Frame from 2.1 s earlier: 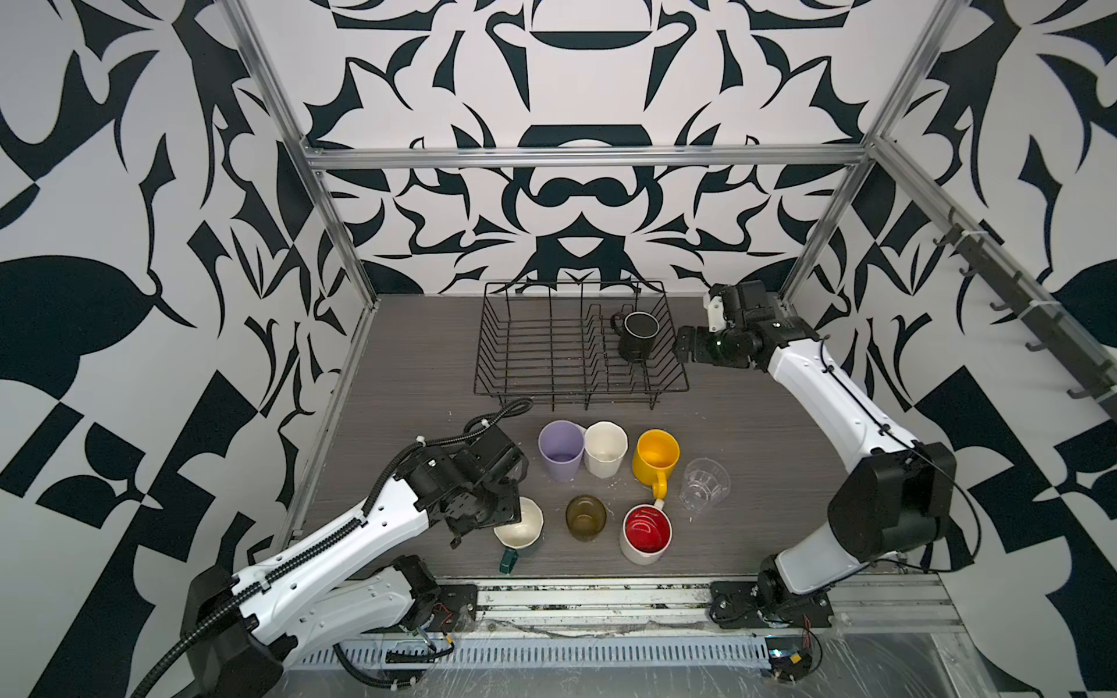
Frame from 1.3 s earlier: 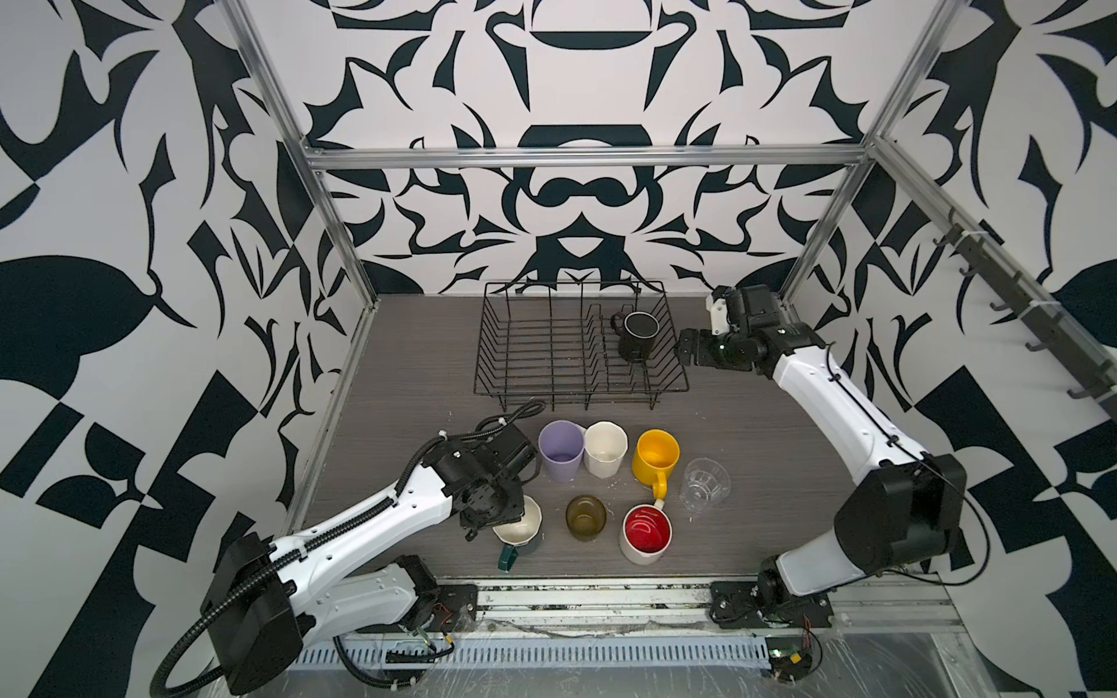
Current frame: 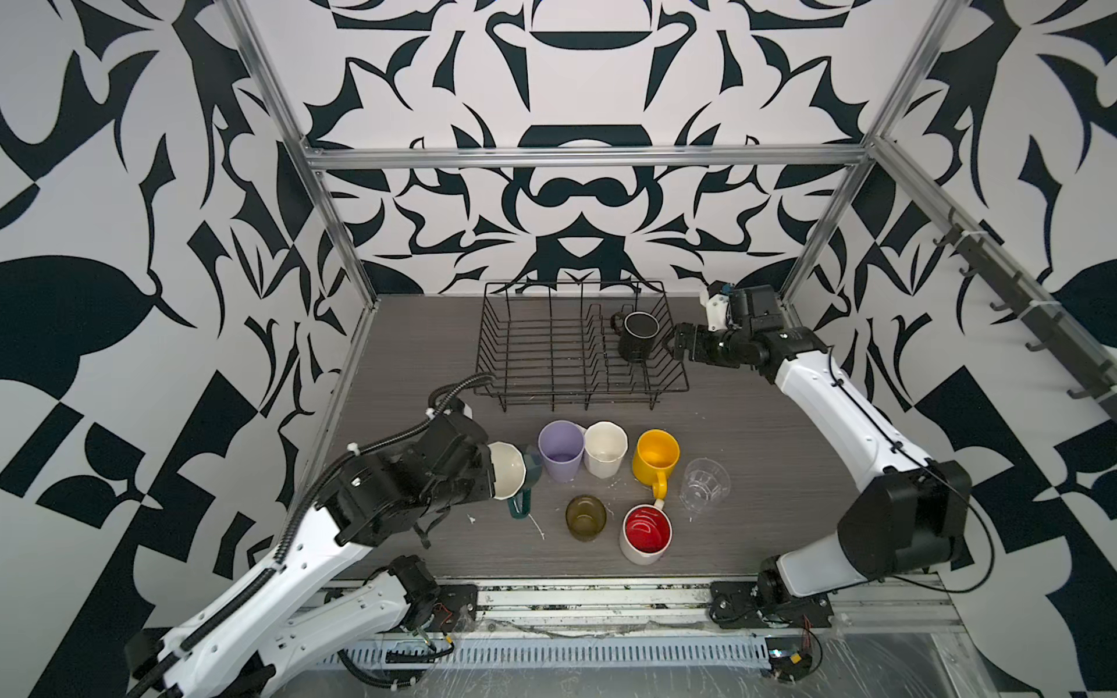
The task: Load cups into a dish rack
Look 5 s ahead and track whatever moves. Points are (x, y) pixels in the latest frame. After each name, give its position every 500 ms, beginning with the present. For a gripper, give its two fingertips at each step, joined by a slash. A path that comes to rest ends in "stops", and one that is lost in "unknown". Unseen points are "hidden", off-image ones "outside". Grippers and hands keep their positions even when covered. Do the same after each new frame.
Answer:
teal mug with white interior: (517, 475) (541, 399) (575, 367) (586, 359) (590, 355) (593, 352) (592, 352) (592, 352) (589, 352) (593, 349) (611, 345)
robot's left gripper: (486, 469)/(490, 468) (511, 388)/(513, 388) (559, 358)/(560, 358) (569, 352)/(571, 353) (573, 345)/(574, 346) (576, 344)/(577, 344) (576, 347)/(577, 347) (576, 347)/(577, 347) (572, 343)/(577, 344) (561, 345)/(578, 344) (546, 343)/(570, 342)
robot's right gripper: (663, 343)/(699, 348) (646, 332)/(669, 341) (627, 335)/(632, 339) (607, 351)/(607, 348) (601, 354)/(598, 351) (596, 356)/(593, 352) (595, 355)/(590, 353) (594, 355)/(591, 352) (588, 350)/(590, 349) (591, 346)/(596, 347) (612, 341)/(623, 343)

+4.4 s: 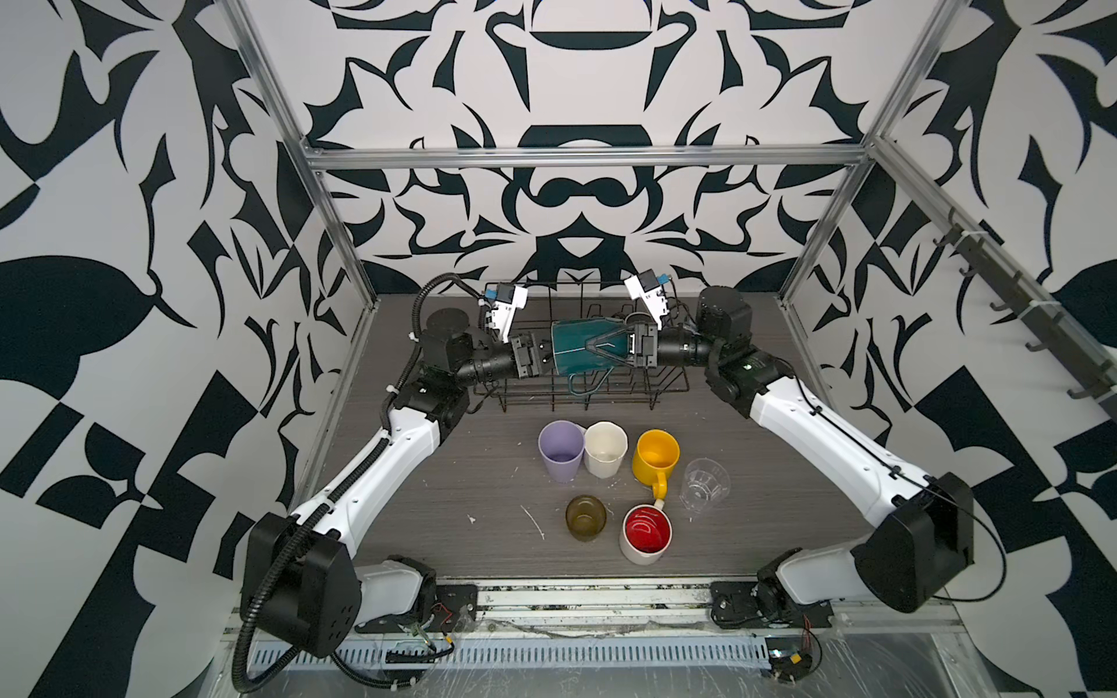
teal mug with white interior: (590, 349) (600, 349) (640, 336) (675, 328) (664, 343) (654, 347) (649, 350) (645, 352) (645, 354) (645, 358) (642, 363)
robot's left gripper: (565, 343)/(578, 343) (552, 345)/(574, 345) (509, 334)/(540, 331) (452, 330)/(498, 330) (427, 334)/(479, 333) (408, 336)/(460, 333) (412, 339)/(462, 335) (413, 341)/(462, 337) (412, 344)/(462, 339) stops
robot's right gripper: (590, 346)/(593, 347) (601, 344)/(610, 345) (651, 327)/(667, 329) (670, 327)/(699, 320) (648, 350)/(677, 329) (649, 353)/(673, 326) (642, 355)/(660, 326) (641, 361)/(655, 331) (640, 363)/(653, 333) (641, 366)/(653, 336) (638, 373)/(649, 344)

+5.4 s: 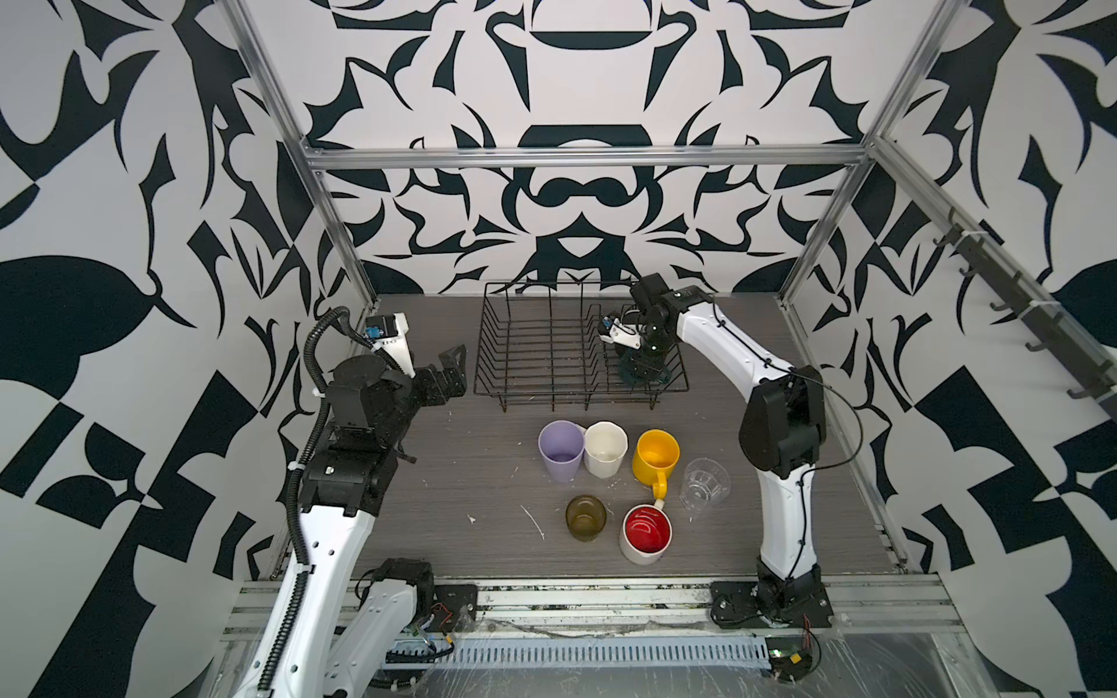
robot's right gripper: (635, 376)/(646, 347) (633, 377)/(645, 349) (632, 377)/(646, 350) (631, 382)/(648, 350) (629, 381)/(648, 350) (623, 374)/(645, 346) (626, 368)/(648, 347) (628, 365)/(653, 348) (633, 365)/(649, 355) (627, 364)/(651, 349) (640, 349)/(675, 341)

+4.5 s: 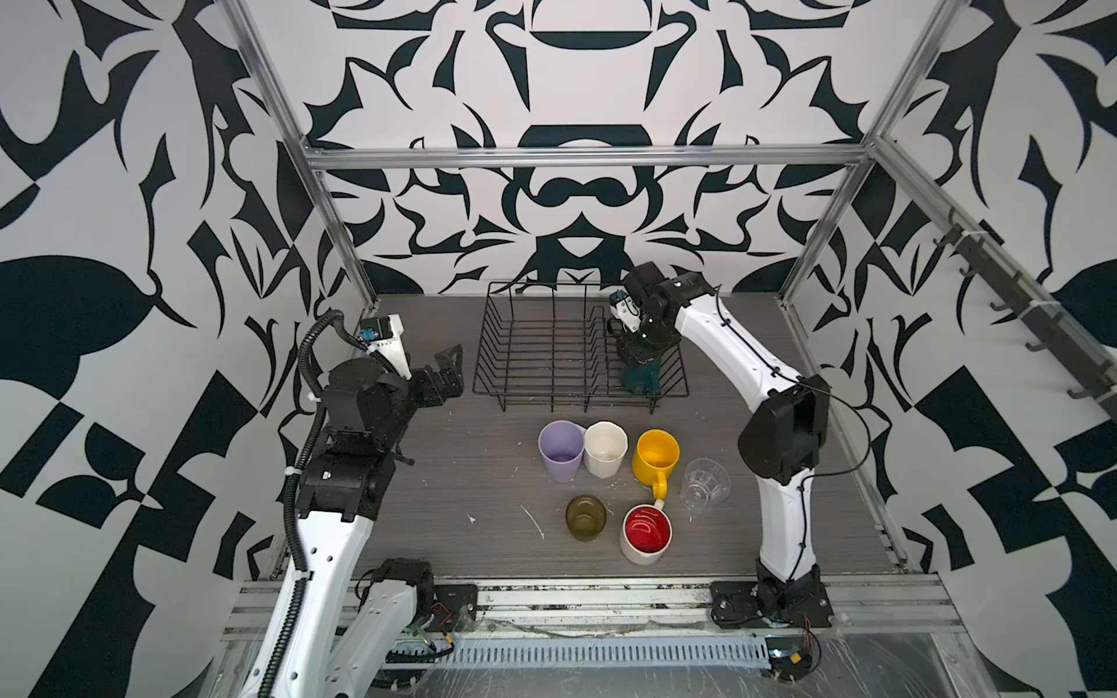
lavender plastic cup: (562, 450) (562, 450) (562, 450) (562, 450) (562, 450) (562, 450) (562, 450) (562, 449) (554, 437) (541, 417) (527, 397)
robot's left gripper: (409, 355)/(458, 348) (411, 367)/(459, 358) (438, 393)/(475, 382) (479, 418)/(509, 410) (507, 430)/(535, 424) (526, 436)/(552, 432) (532, 439)/(554, 437) (537, 440)/(551, 438) (539, 441)/(546, 440) (529, 439)/(531, 439) (488, 409)/(490, 408)
robot's right gripper: (626, 364)/(650, 348) (642, 348)/(677, 341) (639, 349)/(675, 346) (638, 356)/(673, 353) (637, 360)/(672, 357) (638, 364)/(673, 361) (638, 369)/(672, 365) (638, 372)/(672, 368) (638, 373)/(672, 369) (637, 372)/(670, 368) (629, 357)/(657, 353)

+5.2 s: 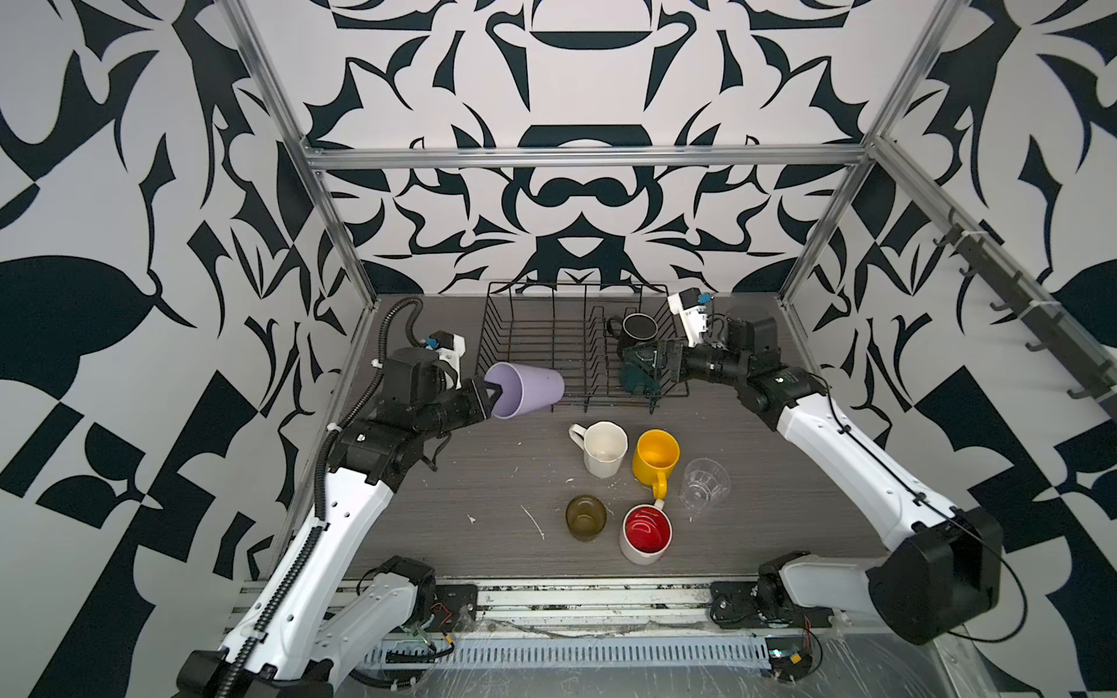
lavender plastic cup: (522, 389) (542, 363) (545, 361) (545, 359) (546, 359) (547, 358) (547, 359) (545, 364) (580, 339) (620, 317) (613, 313)
robot's left gripper: (499, 390)/(500, 389) (521, 365)/(522, 364) (523, 363)/(524, 362) (525, 362)/(525, 361) (523, 358)/(524, 357) (529, 362)/(530, 361) (530, 360)/(531, 360) (522, 369)/(532, 355) (488, 371)/(513, 353) (414, 364)/(458, 348) (391, 350)/(443, 343)
robot's right gripper: (625, 354)/(647, 350) (596, 356)/(606, 351) (572, 351)/(573, 349) (561, 358)/(561, 355) (562, 351)/(559, 349) (548, 365)/(549, 361) (552, 365)/(551, 362) (547, 374)/(551, 369) (588, 351)/(605, 341) (620, 328)/(648, 315) (606, 318)/(634, 303)

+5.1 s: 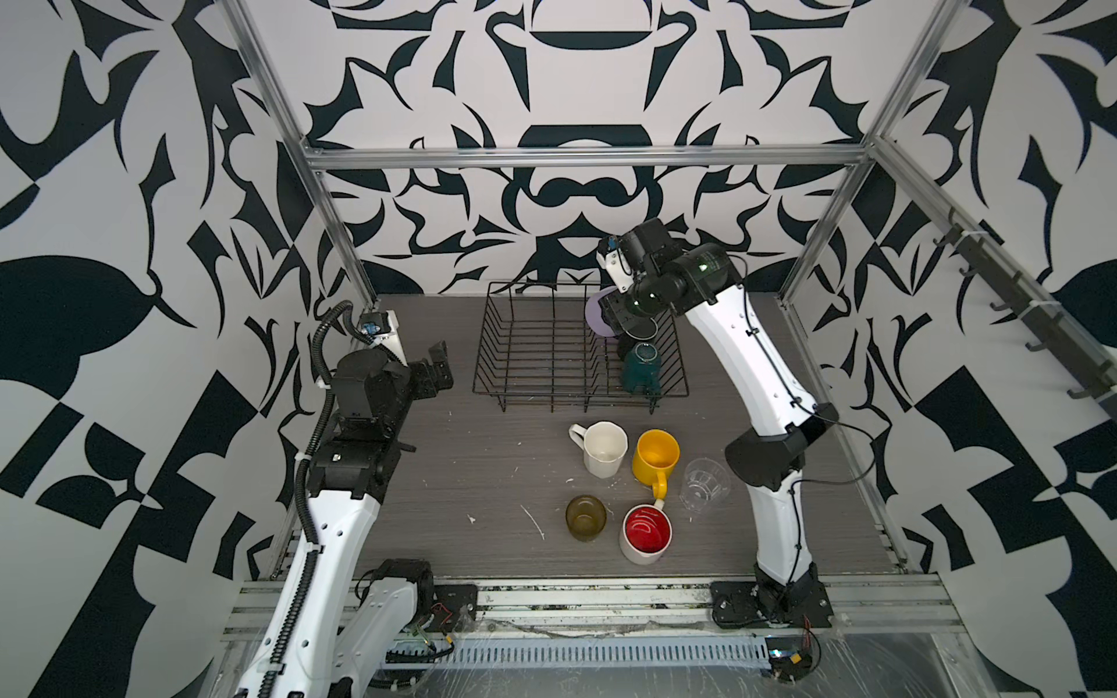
lavender plastic cup: (611, 312) (607, 325) (601, 329) (598, 333) stops
robot's right gripper: (603, 319)/(631, 304) (603, 332)/(628, 315) (596, 337)/(619, 320) (594, 340)/(616, 323) (589, 348)/(610, 332) (583, 357)/(613, 336) (582, 351)/(614, 330) (596, 339)/(631, 322) (675, 394)/(712, 385) (716, 462)/(742, 460) (722, 483)/(741, 483)

